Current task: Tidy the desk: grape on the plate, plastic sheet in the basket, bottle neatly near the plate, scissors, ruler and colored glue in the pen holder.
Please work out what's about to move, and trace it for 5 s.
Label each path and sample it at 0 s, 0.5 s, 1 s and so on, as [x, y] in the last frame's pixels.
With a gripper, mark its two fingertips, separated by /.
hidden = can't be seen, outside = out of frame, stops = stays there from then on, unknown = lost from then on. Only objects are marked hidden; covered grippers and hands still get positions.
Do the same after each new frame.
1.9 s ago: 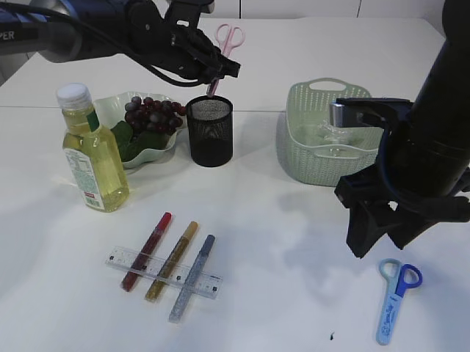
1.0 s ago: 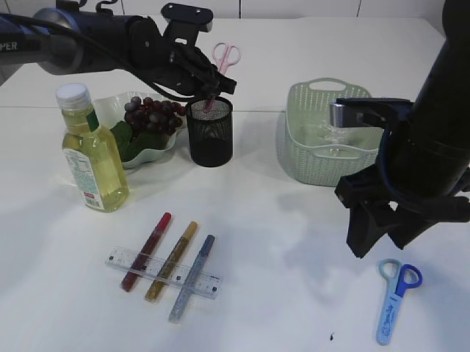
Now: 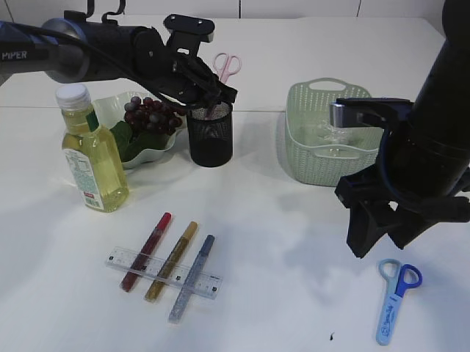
pink scissors: [219, 87] [219, 88] [218, 98] [215, 121] stops
robot's left gripper: [213, 94]/[219, 95] [213, 96]/[220, 98] [213, 97]/[221, 99] [212, 98]/[221, 100] [209, 86]/[219, 88] [182, 51]/[195, 54] [95, 30]/[119, 33] outside outside outside outside
robot's right gripper: [356, 251]/[392, 243] [357, 251]/[393, 243] [357, 251]/[393, 243] [357, 251]/[393, 243] [357, 251]/[393, 242] [357, 251]/[393, 242] [359, 251]/[395, 242] [360, 250]/[396, 242] [353, 242]/[390, 236] [380, 281]/[425, 286] [379, 263]/[424, 278]

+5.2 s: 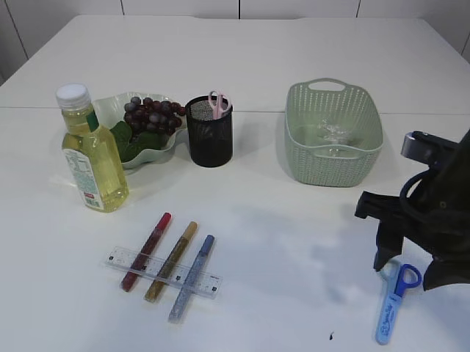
robot's right gripper: [379, 266]/[424, 282] [392, 287]/[438, 301] [380, 289]/[423, 304] [372, 289]/[411, 304] [377, 286]/[415, 300] [386, 301]/[425, 315] [377, 294]/[414, 308] [380, 295]/[410, 306] [375, 295]/[404, 306] [376, 297]/[401, 306] [381, 303]/[399, 310]

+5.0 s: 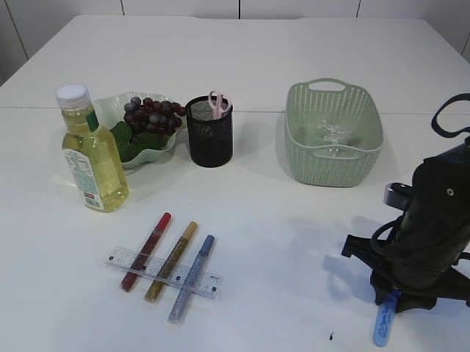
blue scissors: [391, 301] [389, 306] [389, 317] [384, 313] [384, 314] stops
robot's right gripper: [381, 303]/[400, 311] [380, 309]/[399, 315] [383, 326]/[402, 326] [381, 323]/[399, 320] [378, 322]/[396, 320] [377, 321]/[399, 319] [381, 329]/[403, 326] stops

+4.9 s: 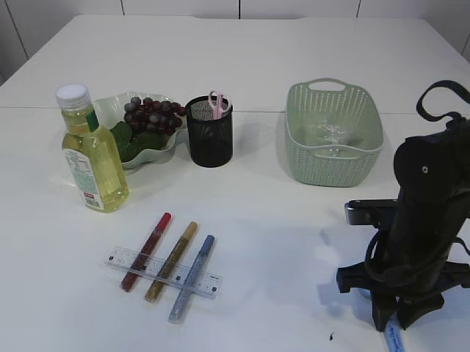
blue scissors: [387, 316] [385, 314] [384, 314] [384, 314] [385, 314] [384, 310] [381, 300] [379, 290] [352, 257] [309, 202] [274, 125]
robot's right gripper: [379, 328]/[402, 326] [375, 326]/[397, 324] [377, 324]/[395, 323] [377, 324]/[394, 323] [379, 322]/[396, 319] [377, 318]/[393, 314] [380, 321]/[396, 316] [377, 304]/[392, 299] [352, 289]/[366, 281] [299, 210]/[313, 203] [267, 135]/[281, 129]

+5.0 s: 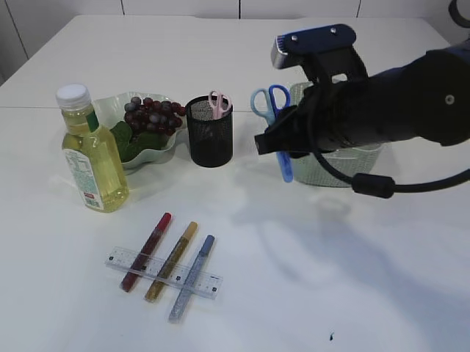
blue scissors: [277, 129] [241, 75] [214, 58] [200, 59] [201, 80] [202, 98] [204, 116] [206, 128] stops
robot's right gripper: [269, 141]/[283, 136] [233, 84]/[247, 79] [204, 60]/[217, 56] [192, 65]/[204, 60] [196, 71]/[208, 67] [197, 81]/[208, 76] [198, 84]/[210, 79] [198, 86]/[211, 80] [211, 58]/[228, 53] [227, 86]/[254, 80] [158, 145]/[192, 121]

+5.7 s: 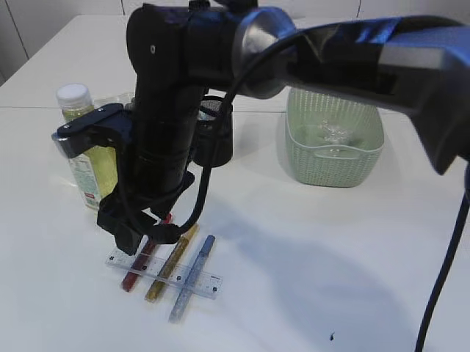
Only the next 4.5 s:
clear plastic ruler: [164, 272] [164, 272] [164, 272] [164, 272] [164, 272] [164, 272] [164, 272] [164, 272] [162, 270] [164, 261]
robot's right gripper: [126, 247]/[155, 216] [122, 256]/[149, 225] [124, 268]/[149, 237] [128, 275]/[153, 244] [129, 278]/[154, 246] [129, 280]/[154, 249] [132, 286]/[156, 255] [137, 283]/[153, 262] [134, 271]/[146, 255] [144, 262]/[157, 246]

